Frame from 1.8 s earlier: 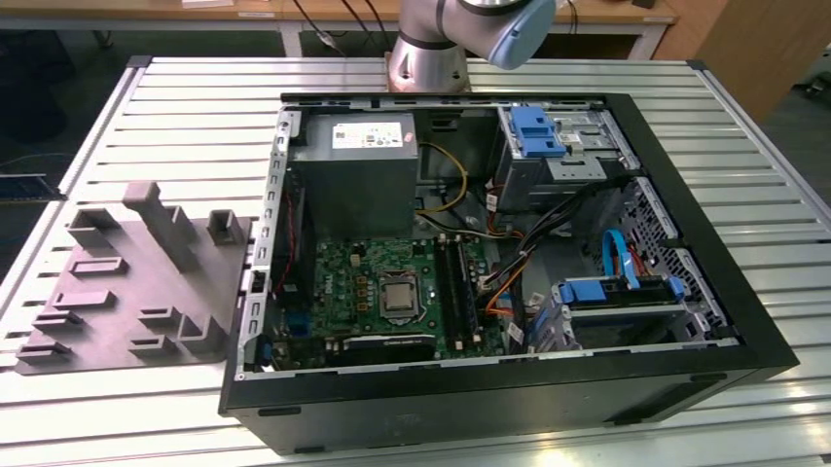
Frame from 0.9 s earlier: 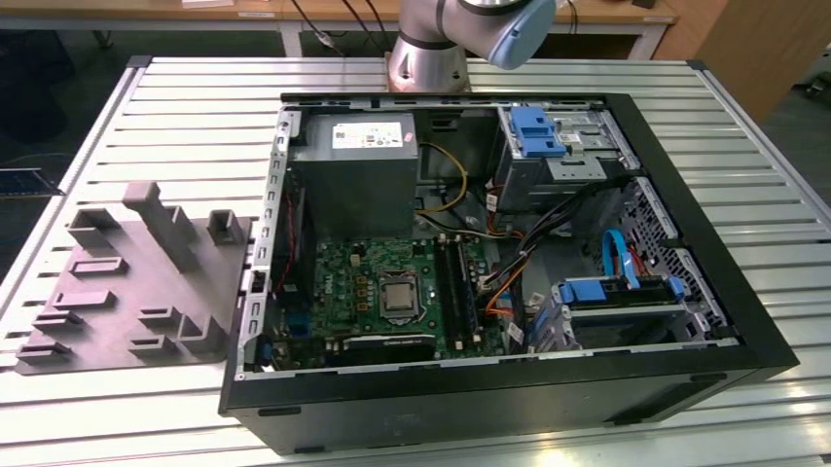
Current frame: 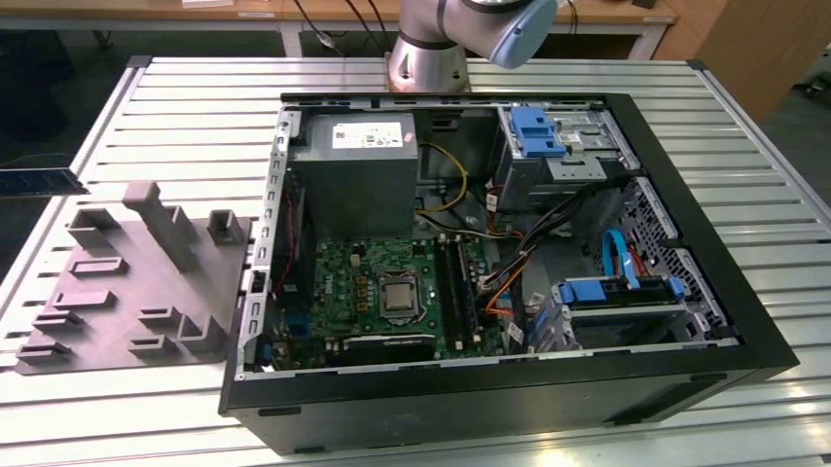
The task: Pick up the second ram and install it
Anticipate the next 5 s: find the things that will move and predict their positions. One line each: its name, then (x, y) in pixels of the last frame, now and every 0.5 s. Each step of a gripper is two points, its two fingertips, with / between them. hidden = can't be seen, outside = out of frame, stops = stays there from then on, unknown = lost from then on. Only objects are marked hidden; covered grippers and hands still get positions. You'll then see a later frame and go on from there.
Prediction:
blue RAM stick: (0, 183) (14, 183) (27, 183) (46, 182) (68, 182) (90, 182) (117, 180) (144, 179) (174, 178) (202, 177) (228, 177)
gripper: outside outside (20, 196)/(19, 198) (41, 195)/(40, 197) (58, 194)/(57, 196) (81, 193)/(80, 195) (111, 192)/(110, 194) (143, 190)/(142, 192) (173, 189)/(173, 191) (204, 188)/(203, 189) (231, 186)/(231, 188)

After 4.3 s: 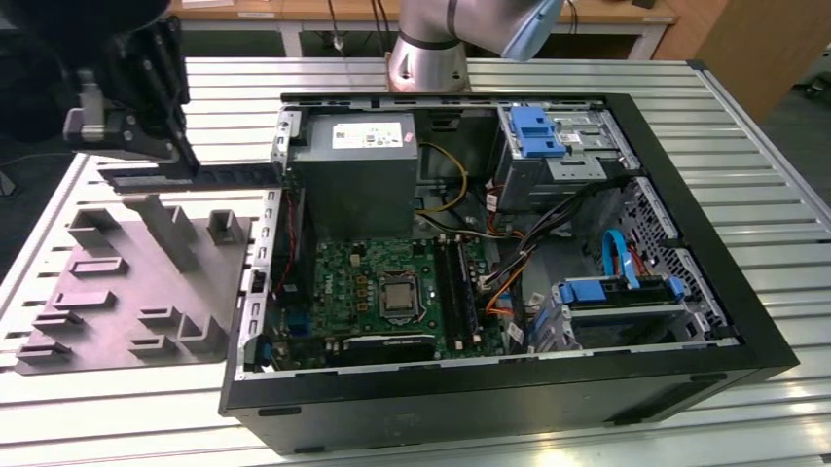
blue RAM stick: (192, 178) (217, 177) (243, 176) (268, 176) (291, 175) (307, 174) (326, 174) (346, 173) (367, 173) (392, 173) (410, 171)
gripper: (192, 188)/(191, 190) (221, 187)/(221, 189) (244, 186)/(243, 187) (265, 185)/(264, 186) (284, 184)/(284, 185) (303, 183)/(303, 185) (320, 182)/(320, 184) (341, 181)/(341, 183) (364, 180)/(364, 182) (386, 179)/(386, 181) (407, 178)/(407, 180)

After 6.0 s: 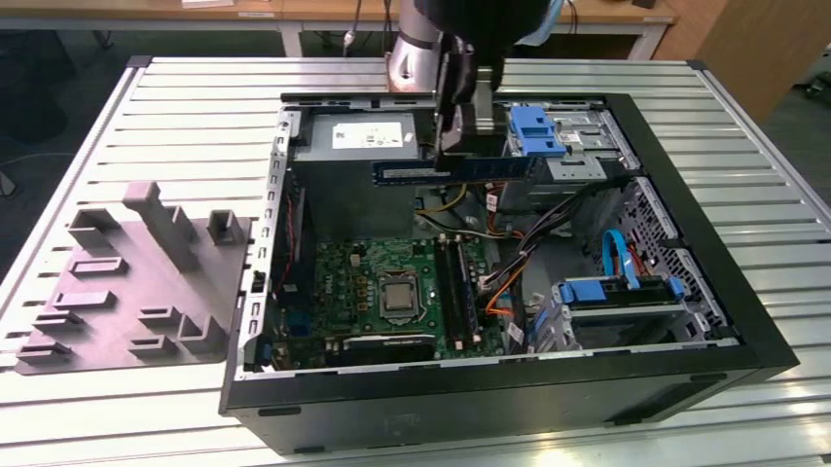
blue RAM stick: (453, 170) (457, 173) (461, 176) (456, 182) (450, 190) (445, 197) (442, 203) (439, 209) (436, 215) (435, 221) (435, 225)
gripper: (450, 176)/(450, 178) (457, 176)/(458, 177) (457, 179)/(457, 181) (452, 187)/(452, 189) (444, 195)/(445, 196) (442, 202)/(443, 203) (440, 208)/(441, 210) (437, 215)/(437, 217) (434, 220)/(434, 221) (433, 225)/(433, 227) (432, 229)/(432, 231)

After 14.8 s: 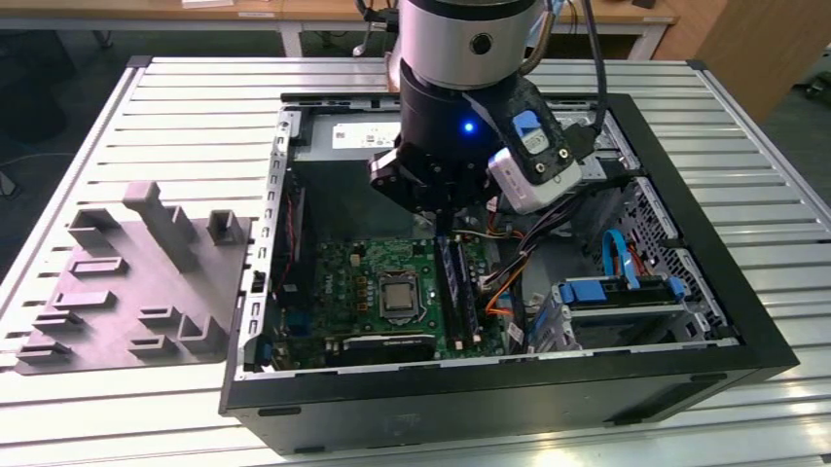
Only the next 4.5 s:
blue RAM stick: (445, 241) (445, 241) (445, 243) (446, 246) (446, 250) (446, 253) (447, 257) (449, 262) (449, 266) (449, 269)
gripper: (446, 236)/(444, 237) (446, 236)/(444, 236) (445, 233)/(444, 234) (445, 234)/(443, 235) (445, 239)/(443, 239) (445, 243)/(443, 243) (446, 246)/(445, 246) (448, 250)/(446, 251) (448, 255)/(446, 255) (448, 257)/(446, 257)

